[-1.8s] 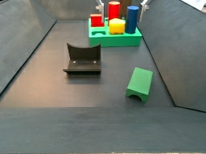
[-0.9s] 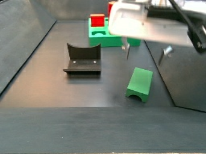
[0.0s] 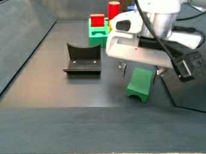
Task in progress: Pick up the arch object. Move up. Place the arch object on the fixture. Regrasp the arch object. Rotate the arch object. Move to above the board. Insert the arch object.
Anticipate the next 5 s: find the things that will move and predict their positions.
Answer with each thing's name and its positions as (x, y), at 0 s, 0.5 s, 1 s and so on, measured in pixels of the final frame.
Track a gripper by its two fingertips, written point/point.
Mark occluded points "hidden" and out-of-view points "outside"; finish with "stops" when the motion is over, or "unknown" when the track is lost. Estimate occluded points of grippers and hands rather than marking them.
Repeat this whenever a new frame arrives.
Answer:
green arch block: (139, 85) (141, 85) (142, 85) (143, 85) (145, 80) (148, 71) (152, 59) (157, 43) (152, 27) (134, 17) (119, 13)
gripper: (125, 76)/(151, 82) (128, 81)/(154, 86) (136, 82)/(147, 84) (138, 83)/(149, 85) (138, 79)/(150, 81) (140, 69)/(154, 72) (143, 58)/(157, 61) (148, 41)/(164, 44) (138, 26)/(152, 27) (123, 18)/(136, 18) (110, 13)/(122, 14)

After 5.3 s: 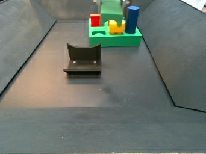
green arch block: (112, 11) (101, 15) (94, 21) (87, 26) (84, 41) (83, 53) stops
gripper: (104, 13)/(116, 14) (93, 15)/(106, 15) (84, 14)/(96, 14) (77, 17)/(89, 17) (78, 38)/(89, 37) (78, 50)/(88, 50) (74, 50)/(92, 50) (68, 38)/(93, 38) (65, 21)/(92, 21) (67, 4)/(94, 3) (67, 6)/(94, 4)

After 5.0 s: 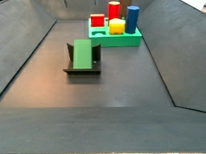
green arch block: (83, 54) (83, 54) (83, 54) (83, 54) (83, 54) (83, 54) (83, 54) (83, 54) (87, 51) (99, 39) (115, 20)
gripper: (67, 6)/(94, 4) (67, 7)/(94, 4) (68, 6)/(96, 5) (67, 5)/(96, 4) (67, 4)/(96, 2) (69, 16)/(97, 14) (72, 36)/(97, 34) (74, 50)/(97, 48) (81, 51)/(91, 50) (92, 37)/(104, 36) (108, 18)/(121, 18)

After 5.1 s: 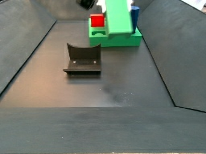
green arch block: (118, 17) (125, 10) (132, 3) (131, 6) (133, 6) stops
gripper: (112, 13)/(125, 13) outside outside outside outside outside outside outside outside outside outside

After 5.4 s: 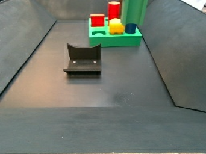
green arch block: (135, 5) (134, 19) (131, 35) (129, 46) (128, 50) (128, 51) stops
gripper: outside (139, 15)/(126, 15) (135, 33)/(124, 33) (133, 47)/(122, 47) (132, 48)/(122, 49) (139, 41)/(115, 41) (142, 30)/(117, 30) (140, 29)/(119, 33) (137, 27)/(122, 35) (134, 26)/(126, 36) (129, 26)/(131, 37)

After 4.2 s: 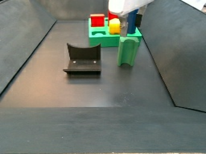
green arch block: (128, 51) (128, 51) (128, 51) (128, 51) (128, 51) (128, 51) (128, 51) (128, 51) (128, 51) (131, 45) (135, 34)
gripper: (136, 27)/(124, 35) (132, 26)/(128, 36) (128, 26)/(133, 37) (124, 26)/(137, 36) (121, 27)/(141, 35) (118, 28)/(143, 34) (117, 30)/(143, 32) (118, 33)/(143, 33) (117, 47)/(140, 47) (122, 51)/(133, 51) (127, 40)/(138, 40)

